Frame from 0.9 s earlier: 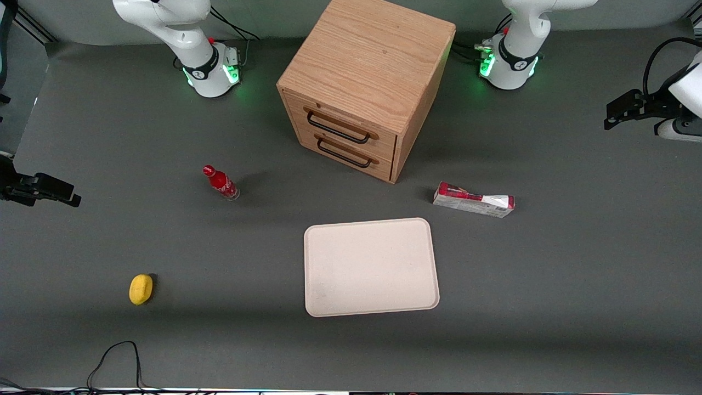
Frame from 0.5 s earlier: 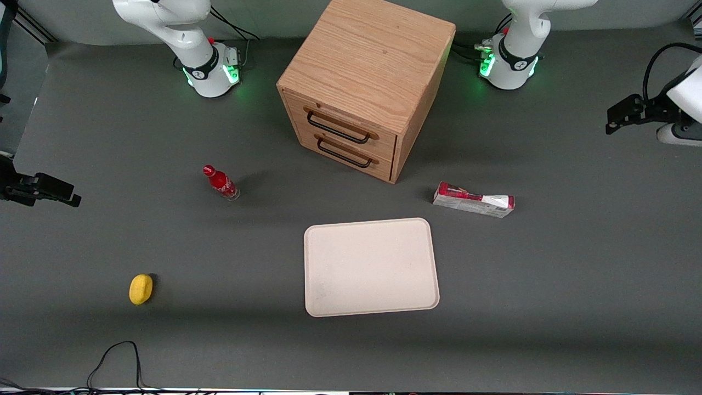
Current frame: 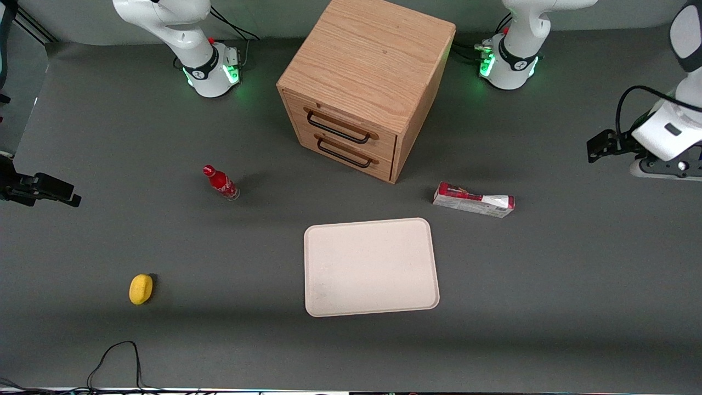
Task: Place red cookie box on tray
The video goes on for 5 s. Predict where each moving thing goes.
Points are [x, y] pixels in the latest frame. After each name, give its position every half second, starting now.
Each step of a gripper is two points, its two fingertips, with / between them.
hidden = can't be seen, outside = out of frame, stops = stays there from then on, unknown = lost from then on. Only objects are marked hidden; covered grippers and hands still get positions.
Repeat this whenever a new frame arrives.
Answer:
red cookie box: [474, 201] [474, 201] [474, 201] [474, 201] [474, 201] [474, 207] [493, 217] [501, 222] [440, 234] [417, 250] [416, 258]
gripper: [592, 159]/[636, 161] [537, 189]/[569, 171] [510, 210]/[525, 183] [479, 221]/[488, 194] [477, 217]/[484, 194] [478, 210]/[478, 209] [503, 223]/[503, 222] [510, 224]/[511, 223] [441, 240]/[442, 240] [415, 253]/[416, 253] [416, 264]/[418, 264]

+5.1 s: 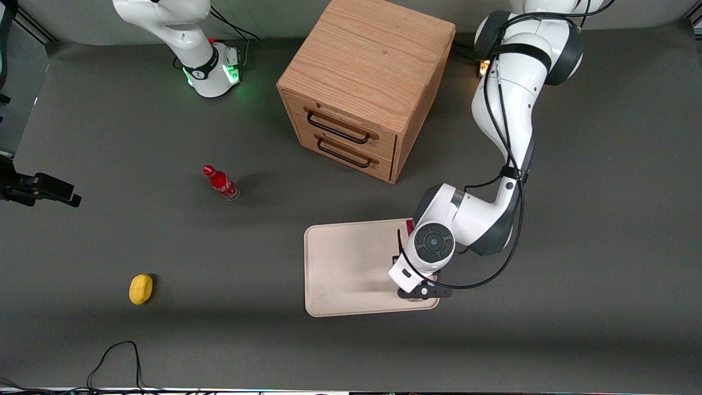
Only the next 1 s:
gripper: [415, 264]/[419, 264] [422, 266]/[454, 264] [521, 236]/[564, 233]

